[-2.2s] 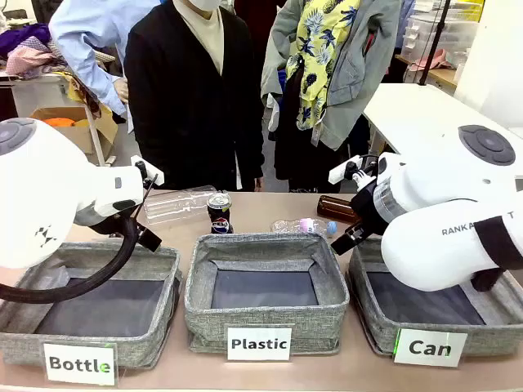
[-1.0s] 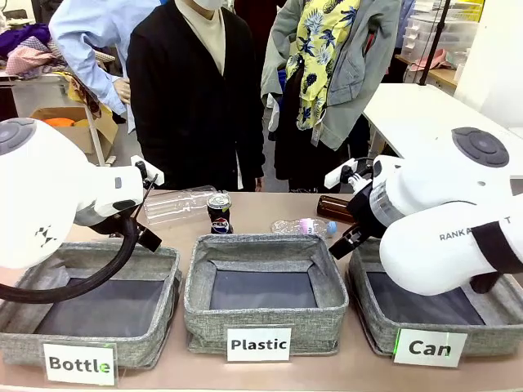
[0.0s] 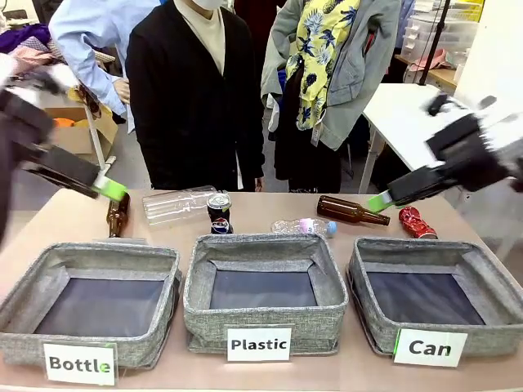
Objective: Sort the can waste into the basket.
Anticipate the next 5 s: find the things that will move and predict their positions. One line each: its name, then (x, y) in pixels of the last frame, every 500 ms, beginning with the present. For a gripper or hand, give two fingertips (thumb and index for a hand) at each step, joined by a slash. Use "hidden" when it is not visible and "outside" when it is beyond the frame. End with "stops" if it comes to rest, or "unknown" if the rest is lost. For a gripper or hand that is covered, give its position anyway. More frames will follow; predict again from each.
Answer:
small plastic bottle with pink label: (303, 228) (303, 228) (303, 228) (303, 228) (303, 228) (303, 228) (303, 228) (303, 228) (309, 206) (294, 218) (265, 256)
hand on the left: outside outside outside outside (201, 187)/(197, 194) (232, 196)/(230, 204) (271, 208)/(271, 217) (309, 220)/(312, 229) (319, 197)/(328, 206) (304, 198)/(313, 209) (276, 222)/(283, 236)
robot's left gripper: (112, 191)/(95, 190) outside outside outside outside outside (89, 159)/(85, 170) (146, 174)/(133, 178) (173, 184)/(161, 178) (151, 174)/(149, 166) outside
robot's right gripper: (400, 204)/(378, 203) outside outside outside outside (519, 204)/(515, 178) outside/(521, 181) stops

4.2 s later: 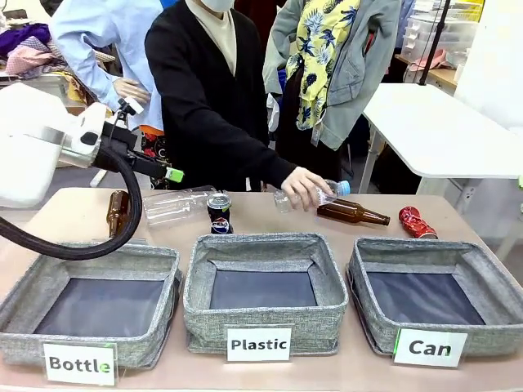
small plastic bottle with pink label: (311, 195) (282, 233) (253, 271) (239, 286) stops
large clear plastic bottle: (183, 205) (183, 205) (183, 205) (183, 205) (183, 205) (183, 205) (183, 205) (183, 205) (183, 205) (188, 193) (208, 130)
hand on the left: (320, 185)/(332, 194) (293, 208)/(301, 220) (265, 231)/(271, 247) (216, 135)/(217, 145) outside outside outside (196, 158)/(195, 163) (192, 174)/(192, 180) (192, 182)/(195, 190) (214, 114)/(222, 121)
robot's left gripper: (182, 178)/(172, 169) (66, 184)/(83, 174) outside outside (114, 196)/(121, 179) (168, 207)/(166, 181) (177, 219)/(178, 193) (188, 223)/(189, 198) (153, 226)/(168, 198) outside/(7, 197) outside

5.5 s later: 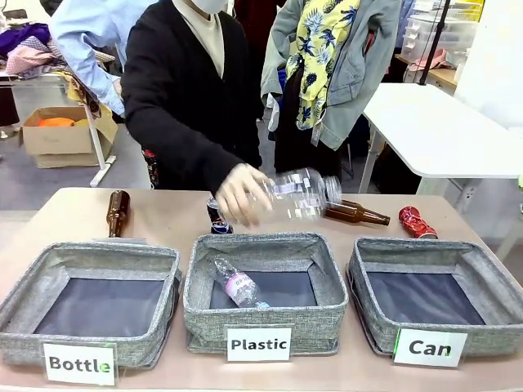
small plastic bottle with pink label: (238, 285) (235, 290) (229, 293) stops
large clear plastic bottle: (279, 198) (292, 279) (270, 281) stops
hand on the left: (270, 182)/(270, 208) (288, 250)/(279, 283) (258, 214)/(255, 236) (217, 115)/(217, 119) outside outside outside outside (308, 172)/(306, 179) (338, 191)/(328, 203) (348, 206)/(348, 219)
hand on the right: outside (250, 186)/(252, 192) (251, 188)/(254, 194) (251, 190)/(255, 196) (248, 191)/(250, 197) (249, 191)/(251, 197) (250, 191)/(252, 197) (253, 191)/(255, 197) (263, 190)/(265, 196) (268, 189)/(270, 195) (269, 189)/(271, 195)
robot's left gripper: outside (55, 217)/(68, 183) (47, 208)/(54, 178) (9, 229)/(17, 195) (131, 208)/(137, 180) (175, 213)/(179, 192) (184, 221)/(189, 200) (209, 229)/(212, 208) (217, 228)/(220, 208) (229, 224)/(229, 215) (232, 218)/(233, 216)

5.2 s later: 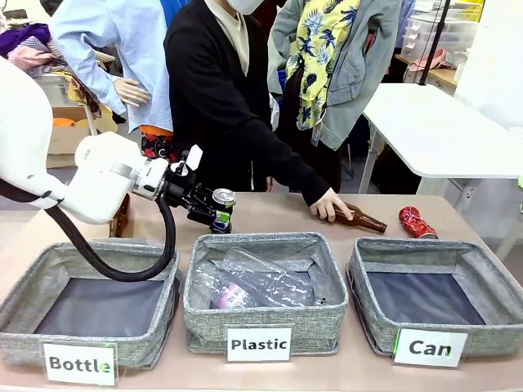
brown glass bottle: (350, 216) (308, 178) (226, 187) (135, 253) (122, 292) stops
black Pepsi can: (222, 213) (197, 195) (83, 211) (50, 216) hidden hidden hidden (178, 208) (244, 213) (310, 218) (391, 224)
hand on the left: (342, 208)/(351, 219) (298, 165)/(306, 189) (226, 176)/(217, 199) (144, 234)/(115, 253) (134, 246)/(113, 267) (140, 214)/(129, 229) outside outside outside outside (165, 168)/(157, 177)
hand on the right: (269, 189)/(271, 195) outside (265, 190)/(267, 196) (258, 190)/(260, 196) (252, 191)/(254, 196) (250, 191)/(252, 197) (250, 192)/(253, 197) (256, 191)/(258, 197) outside outside (256, 190)/(259, 196)
robot's left gripper: (232, 217)/(233, 214) (211, 201)/(213, 192) (97, 218)/(106, 205) (41, 217)/(54, 201) outside outside outside (207, 220)/(213, 209) (310, 212)/(310, 201) (312, 214)/(312, 203) (418, 231)/(418, 219)
robot's right gripper: outside/(521, 181) outside/(521, 181) outside/(521, 181) outside/(521, 181) outside/(521, 181) outside/(521, 181) outside/(521, 181) outside/(521, 181) outside/(521, 181) outside/(521, 181) outside

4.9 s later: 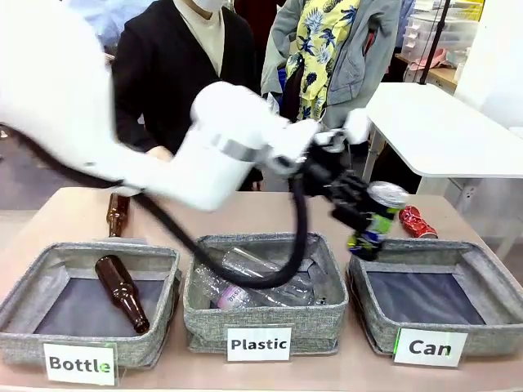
brown glass bottle: (118, 215) (118, 215) hidden hidden hidden hidden (89, 294) stops
black Pepsi can: (377, 221) (449, 234) (449, 249) (434, 265) (419, 281) (409, 290) stops
hand on the left: (173, 158)/(168, 167) (132, 208)/(113, 215) outside outside outside outside (140, 191)/(131, 200) outside outside outside outside
robot's left gripper: (391, 229)/(392, 218) (469, 247)/(467, 235) (468, 264)/(466, 252) (467, 259)/(463, 236) (467, 255)/(461, 226) (451, 239)/(444, 213) (404, 206)/(398, 188) (321, 231)/(321, 208) (167, 183)/(168, 175) (93, 196)/(101, 212) (97, 197)/(104, 217)
robot's right gripper: outside outside outside outside outside outside outside (521, 223)/(516, 196) (433, 220)/(426, 199) (379, 220)/(372, 183) (399, 226)/(394, 187)

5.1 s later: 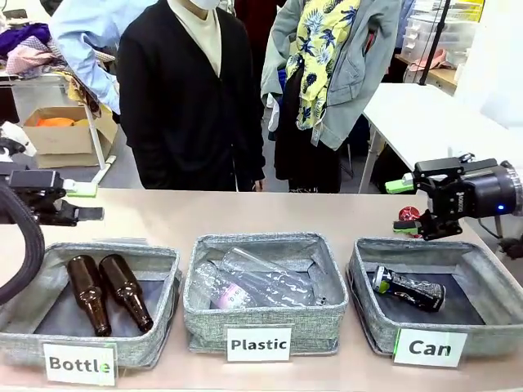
crushed red can: (418, 225) (418, 225) (418, 225) (418, 225) (418, 225) (418, 225) (418, 225) (419, 225) (423, 226) (432, 228) (440, 229)
robot's right gripper: (395, 227)/(388, 188) (392, 228)/(385, 189) (427, 208)/(402, 188) (476, 188)/(437, 183) (484, 204)/(440, 198) (440, 213)/(403, 204) (420, 226)/(386, 217) (419, 234)/(386, 224) (433, 235)/(397, 226) (438, 239)/(402, 231) (457, 243)/(419, 238)

